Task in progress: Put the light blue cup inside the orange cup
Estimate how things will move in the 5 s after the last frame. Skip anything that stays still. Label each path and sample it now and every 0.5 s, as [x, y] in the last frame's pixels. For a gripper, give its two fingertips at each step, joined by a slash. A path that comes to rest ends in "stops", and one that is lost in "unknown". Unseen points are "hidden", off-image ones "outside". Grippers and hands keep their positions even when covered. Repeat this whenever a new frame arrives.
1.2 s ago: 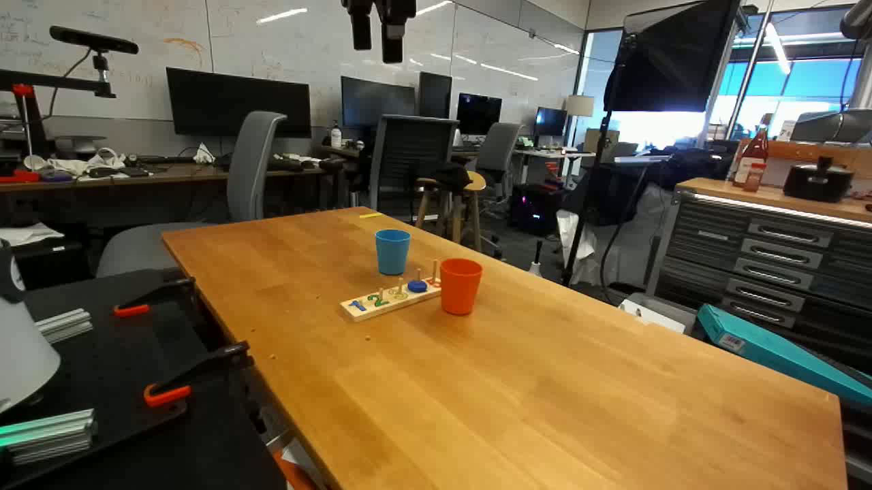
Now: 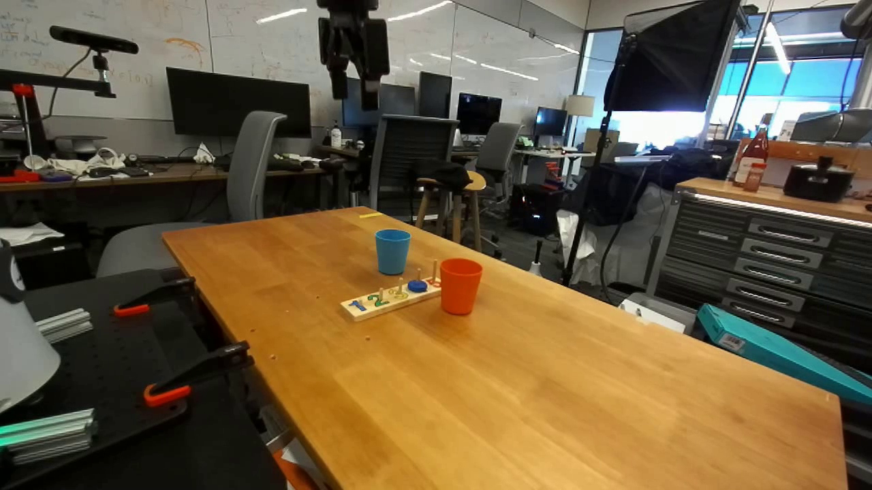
light blue cup: [392, 252] [392, 252] [392, 252] [392, 252] [392, 252] [393, 252] [394, 252] [423, 237] [456, 228] [472, 235] [466, 243]
gripper: [371, 111]/[343, 101] [354, 174]/[328, 166] [372, 212]/[349, 206] [384, 226]/[364, 219] [390, 232]/[370, 226] [389, 252]/[379, 248] [387, 253]/[386, 253] [407, 242]/[406, 242] [456, 231]/[455, 231] [466, 245]/[465, 245] [457, 253]/[456, 253]

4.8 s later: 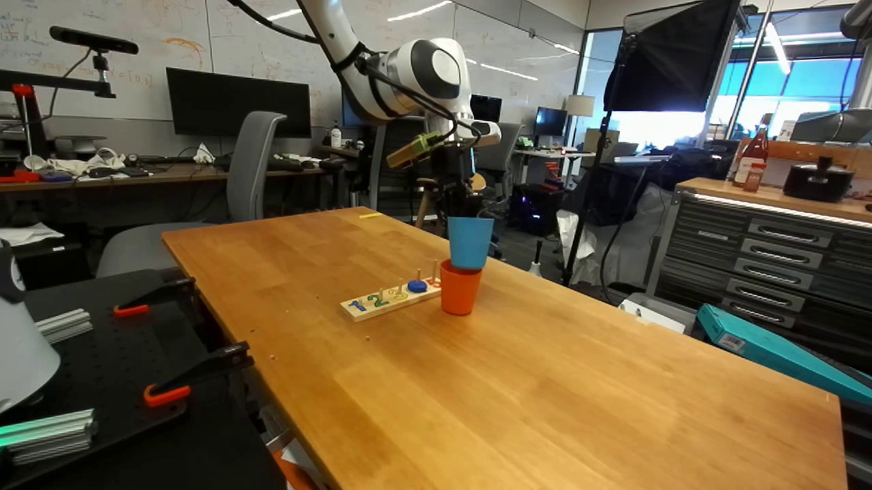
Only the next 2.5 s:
light blue cup: [470, 242] [460, 243] [459, 259] [461, 274] stops
gripper: [462, 250]/[461, 251] [451, 253]/[450, 253] [455, 250]/[446, 250] [463, 239]/[440, 236] [458, 208]/[429, 201] [460, 184]/[428, 177]

